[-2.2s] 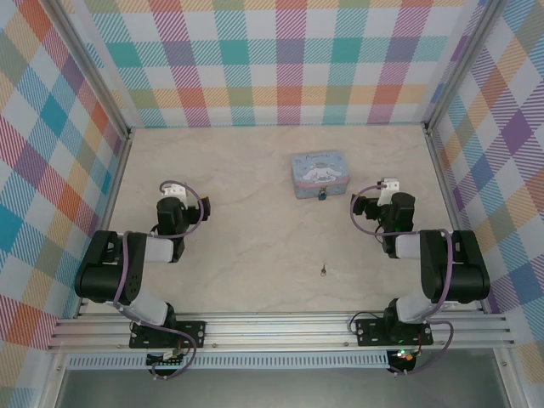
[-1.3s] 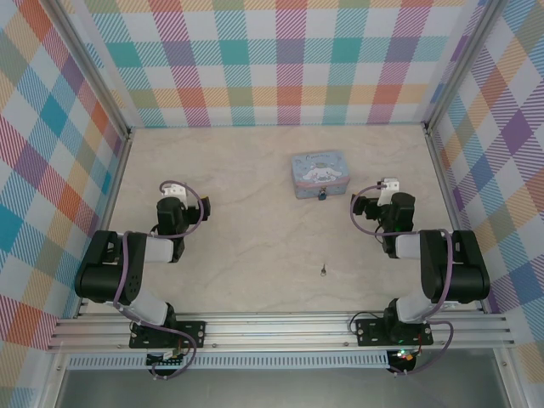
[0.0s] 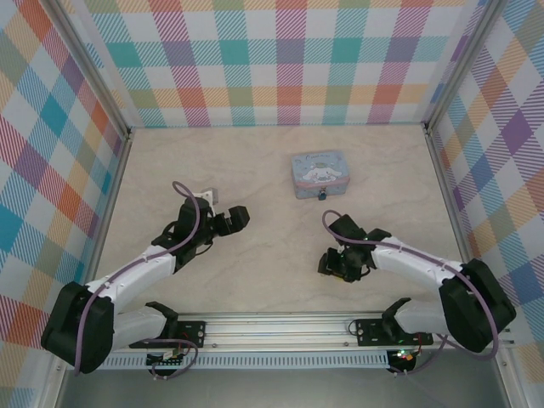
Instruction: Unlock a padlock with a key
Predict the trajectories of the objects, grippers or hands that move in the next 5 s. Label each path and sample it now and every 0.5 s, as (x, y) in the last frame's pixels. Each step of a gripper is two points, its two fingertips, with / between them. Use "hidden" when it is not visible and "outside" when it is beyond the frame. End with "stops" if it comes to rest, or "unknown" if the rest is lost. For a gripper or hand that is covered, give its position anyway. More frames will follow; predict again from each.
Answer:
small metal key: hidden (323, 270) hidden hidden hidden (272, 205) (269, 206) (269, 208) (271, 209) (271, 203) (267, 189)
robot's left gripper: (220, 217)/(244, 212) (220, 217)/(245, 212) (220, 217)/(245, 212) (224, 209)/(247, 204) (251, 212)/(260, 192) (267, 211)/(267, 190) (272, 210)/(271, 194) (272, 209)/(271, 197) (272, 208)/(272, 201) (272, 205)/(272, 204) (261, 169)/(261, 169)
robot's right gripper: (323, 268)/(336, 272) (322, 268)/(329, 270) (321, 267)/(321, 267) (313, 246)/(314, 246) (299, 207)/(299, 207) (278, 197)/(278, 197) (267, 197)/(267, 197) (269, 199)/(269, 199) (272, 204)/(273, 204) (276, 206)/(276, 206) (276, 195)/(284, 194)

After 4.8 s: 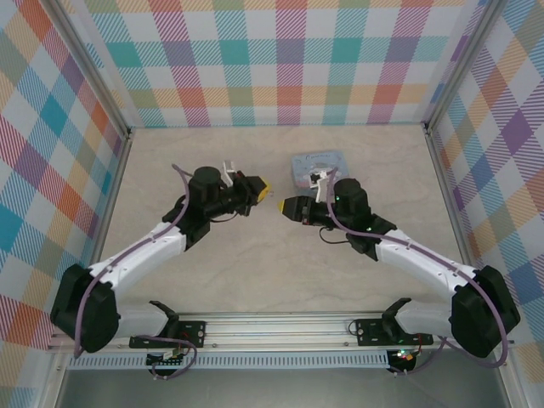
small metal key: (269, 192) (264, 182) (264, 181) (264, 181) (277, 189) (301, 205) (319, 216) (321, 218) (320, 217) (314, 201) (309, 186)
light blue tin box: (320, 174) (320, 174) (320, 174) (320, 174) (320, 174) (320, 174) (320, 175) (315, 178) (302, 186) (298, 188) (295, 189)
small blue padlock: (322, 195) hidden hidden hidden hidden hidden (322, 195) (315, 199) (295, 207) (291, 208) (286, 209)
robot's left gripper: (267, 183)/(267, 183) (262, 166)/(262, 166) (263, 167)/(263, 167) (263, 167)/(263, 167) (242, 160)/(263, 155) (273, 182)/(296, 176) (285, 188)/(309, 184) (271, 191)/(296, 188) (248, 195)/(273, 190) (246, 206)/(269, 206) (264, 206)/(281, 209)
robot's right gripper: (279, 201)/(286, 201) (271, 186)/(276, 180) (264, 179)/(266, 176) (265, 177)/(265, 177) (287, 189)/(287, 189) (317, 214)/(318, 214) (323, 215)/(323, 215) (324, 217)/(325, 217) (323, 219)/(323, 219) (314, 205)/(314, 205) (306, 184)/(306, 184)

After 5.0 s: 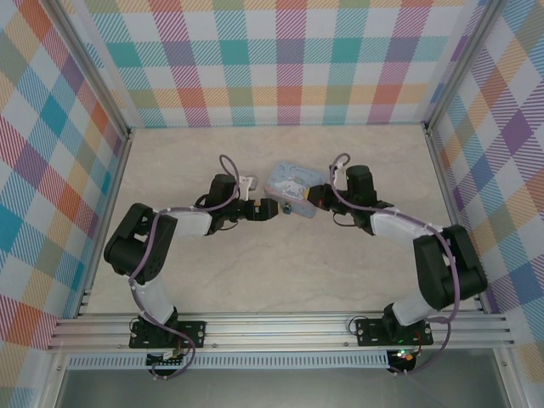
small metal key: (309, 186) (302, 177) (302, 177) (302, 178) (302, 178) (303, 179) (305, 193) (308, 210) (313, 232) (309, 232) (305, 230)
small blue padlock: (286, 209) hidden hidden hidden hidden hidden hidden hidden (296, 218) stops
robot's left gripper: (261, 205)/(279, 207) (275, 205)/(291, 209) (281, 206)/(295, 211) (287, 207)/(298, 210) (288, 206)/(297, 208) (291, 208)/(298, 209) (291, 208)/(296, 209) (293, 214)/(297, 213) stops
robot's right gripper: (307, 190)/(307, 190) (302, 180)/(302, 180) (302, 182)/(302, 182) (302, 182)/(302, 182) (303, 182)/(303, 182) (303, 182)/(303, 182) (304, 183)/(304, 184) (310, 204)/(310, 204) (314, 232)/(314, 232) (311, 230)/(311, 230) (306, 223)/(306, 223)

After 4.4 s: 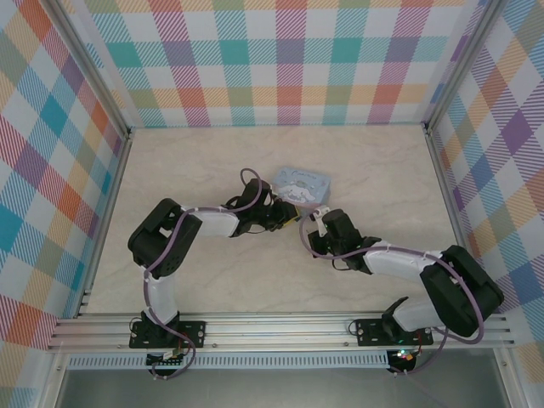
small metal key: (309, 233) (306, 230) (302, 228) (300, 225) stops
robot's right gripper: (312, 232)/(312, 232) (306, 224)/(307, 223) (303, 223)/(303, 223) (303, 222)/(303, 222) (303, 221)/(304, 221) (303, 218)/(303, 218) (303, 219)/(303, 219) (300, 220)/(300, 220) (301, 220)/(301, 220) (302, 220)/(302, 220) (300, 214)/(300, 214)

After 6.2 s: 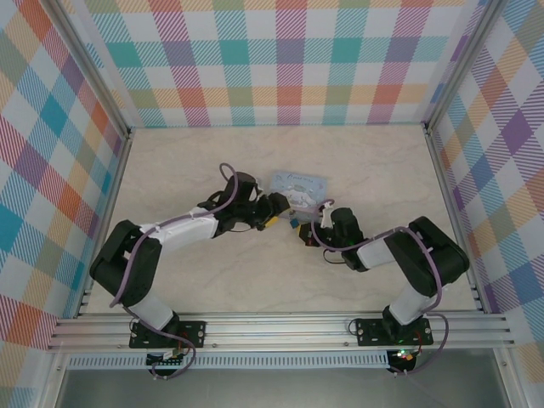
light blue tin box: (298, 196) (298, 197) (300, 197) (303, 196) (307, 195) stops
robot's left gripper: (277, 216)/(289, 207) (282, 226)/(289, 218) (292, 229)/(297, 223) (296, 228)/(300, 221) (300, 223)/(301, 221) (303, 221)/(304, 220) stops
robot's right gripper: (299, 225)/(299, 225) (300, 226)/(301, 226) (300, 226)/(300, 226) (300, 227)/(301, 227) (304, 224)/(304, 224) (309, 219)/(323, 221) (309, 223)/(323, 208) (313, 236)/(320, 221) (307, 228)/(314, 216) (311, 223)/(314, 218) (311, 222)/(312, 219)

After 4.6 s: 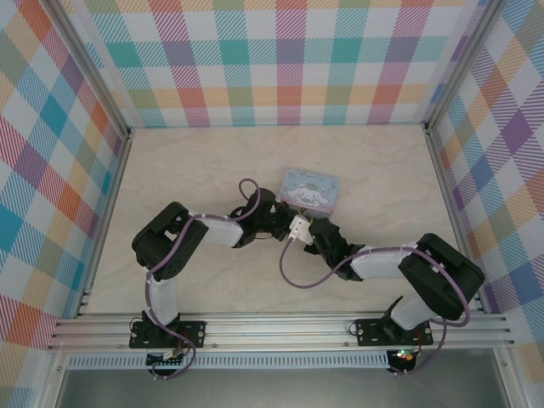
light blue tin box: (309, 195) (308, 194) (308, 193) (307, 193) (305, 194) (303, 196) (303, 196) (303, 196) (302, 197) (297, 198) (297, 201)
robot's left gripper: (304, 220)/(304, 220) (304, 218)/(304, 218) (304, 218)/(304, 218) (302, 218)/(302, 218) (298, 223)/(303, 218) (264, 210)/(276, 198) (265, 182)/(287, 174) (269, 188)/(291, 183) (253, 198)/(276, 192) (251, 208)/(273, 199) (248, 216)/(271, 206)
robot's right gripper: (311, 223)/(314, 218) (311, 220)/(311, 220) (309, 222)/(310, 221) (307, 223)/(307, 223) (307, 225)/(307, 225) (306, 227)/(306, 227) (306, 228)/(306, 228) (305, 229)/(305, 229) (306, 230)/(306, 230) (306, 230)/(306, 230) (310, 233)/(314, 233)

